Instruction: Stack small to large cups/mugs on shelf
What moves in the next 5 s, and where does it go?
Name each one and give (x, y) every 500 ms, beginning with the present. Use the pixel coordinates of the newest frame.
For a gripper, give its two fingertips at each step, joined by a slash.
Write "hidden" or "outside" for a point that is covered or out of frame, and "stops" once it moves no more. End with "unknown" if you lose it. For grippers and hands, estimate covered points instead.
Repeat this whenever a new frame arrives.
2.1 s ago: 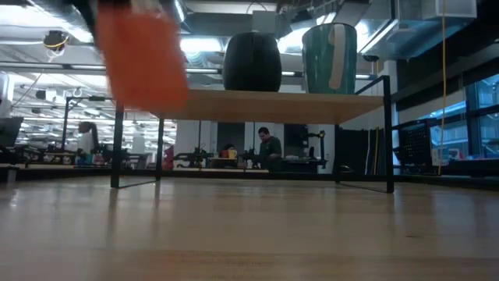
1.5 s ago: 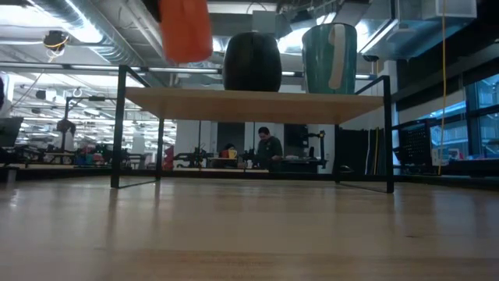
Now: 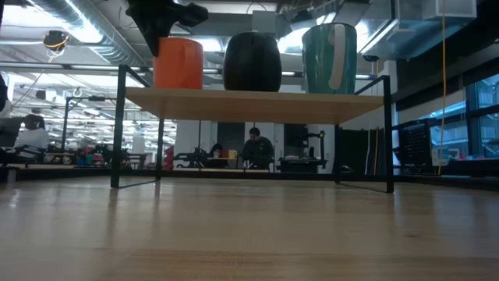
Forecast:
robot's left gripper: (158, 57)/(156, 56) (166, 59)/(158, 58) (169, 45)/(161, 44) (175, 18)/(170, 18) outside outside outside outside outside outside (115, 23)/(114, 24)

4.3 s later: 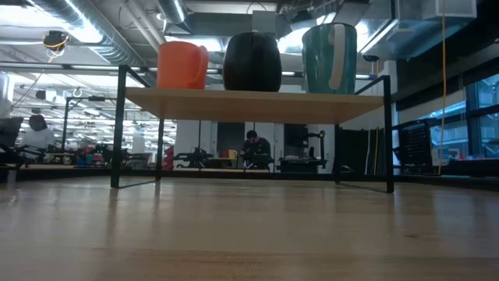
robot's left gripper: outside (108, 6)/(107, 7) (123, 25)/(123, 26) (134, 19)/(133, 20) (152, 38)/(152, 38) (161, 60)/(161, 60) (167, 67)/(167, 67) (166, 69)/(166, 69) (160, 72)/(160, 72) (155, 75)/(155, 75) (154, 77)/(154, 77)
robot's right gripper: outside outside outside (190, 27)/(190, 27) (191, 9)/(191, 9) outside (191, 18)/(191, 18) (185, 28)/(185, 28) (192, 22)/(192, 22) outside (210, 17)/(210, 17)

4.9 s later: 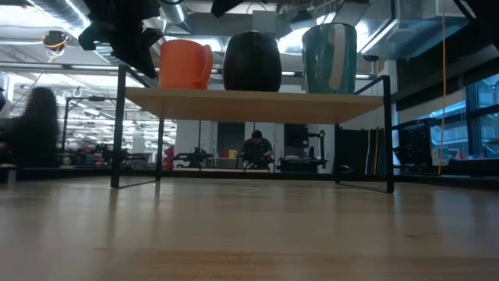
robot's left gripper: (154, 77)/(153, 77) (158, 76)/(158, 76) (162, 75)/(162, 75) (164, 73)/(164, 73) (168, 81)/(168, 81) (169, 80)/(169, 80) (174, 78)/(174, 78) (182, 81)/(182, 81) (188, 79)/(188, 79) (193, 74)/(193, 74) (195, 72)/(195, 72)
robot's right gripper: (212, 12)/(212, 12) (209, 30)/(209, 30) (212, 35)/(212, 35) (206, 40)/(206, 40) (211, 44)/(211, 44) (207, 56)/(207, 56) (198, 50)/(198, 50) (194, 47)/(194, 47) (191, 45)/(191, 45) (189, 43)/(189, 43) (187, 42)/(187, 42)

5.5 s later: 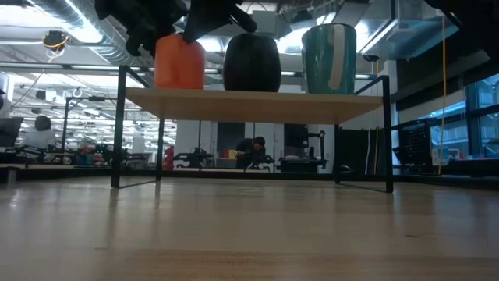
robot's left gripper: (195, 70)/(195, 70) (197, 70)/(196, 71) (188, 54)/(187, 54) outside outside outside outside outside outside (140, 38)/(138, 36) (143, 54)/(142, 52)
robot's right gripper: (184, 39)/(184, 40) (181, 36)/(183, 38) (182, 19)/(185, 21) outside outside outside outside outside outside outside outside

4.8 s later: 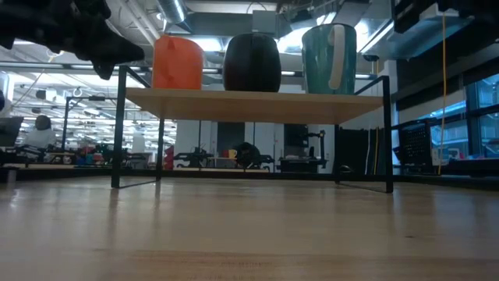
robot's left gripper: (143, 56)/(142, 53) (144, 54)/(143, 51) (146, 75)/(145, 72) (144, 85)/(143, 83) (144, 86)/(143, 84) (144, 86)/(143, 84) (145, 87)/(144, 86) (144, 107)/(145, 106) (138, 122)/(138, 121) (133, 122)/(132, 121) (124, 124)/(122, 122)
robot's right gripper: outside outside (387, 29)/(385, 32) (378, 68)/(376, 70) (372, 73)/(371, 75) (369, 112)/(369, 113) (372, 125)/(373, 126) (372, 125)/(373, 126) (373, 128)/(373, 129) (373, 133)/(374, 134) (373, 133)/(374, 134)

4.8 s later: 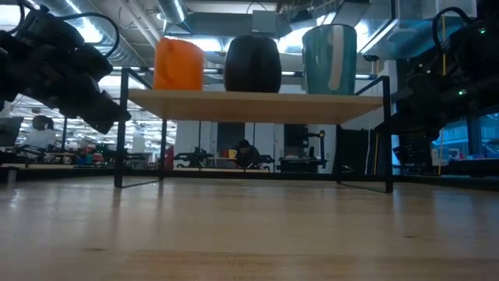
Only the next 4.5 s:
robot's left gripper: (126, 117)/(124, 116) (129, 144)/(128, 143) stops
robot's right gripper: (373, 133)/(374, 134) (373, 138)/(374, 139) (374, 144)/(375, 144) stops

